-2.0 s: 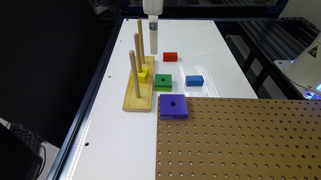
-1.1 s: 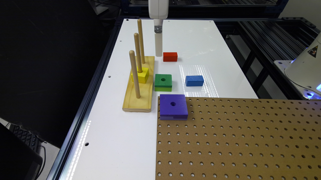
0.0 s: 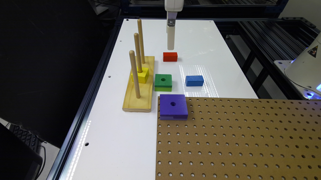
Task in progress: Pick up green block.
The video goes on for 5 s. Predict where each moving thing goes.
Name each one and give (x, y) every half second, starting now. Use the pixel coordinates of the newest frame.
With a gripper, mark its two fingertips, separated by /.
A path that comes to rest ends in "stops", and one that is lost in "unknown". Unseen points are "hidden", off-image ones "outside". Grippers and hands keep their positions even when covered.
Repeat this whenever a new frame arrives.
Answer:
robot gripper: (171, 49)/(169, 33) (173, 64)/(171, 47) (171, 69)/(169, 52) (170, 75)/(169, 58) (174, 76)/(172, 59) (178, 76)/(176, 59) (182, 76)/(179, 59) (184, 80)/(180, 63) (182, 81)/(179, 63) (181, 83)/(177, 65) (178, 87)/(176, 69)

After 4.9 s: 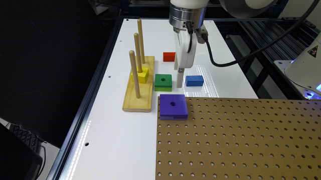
robot gripper: (179, 87)/(176, 69) (176, 89)/(174, 71) (173, 91)/(171, 73) (172, 92)/(170, 74) (172, 93)/(170, 75) (172, 94)/(170, 76) (171, 94)/(170, 76) (171, 94)/(170, 76) (172, 95)/(170, 77) (172, 95)/(170, 77) (168, 95)/(167, 77)

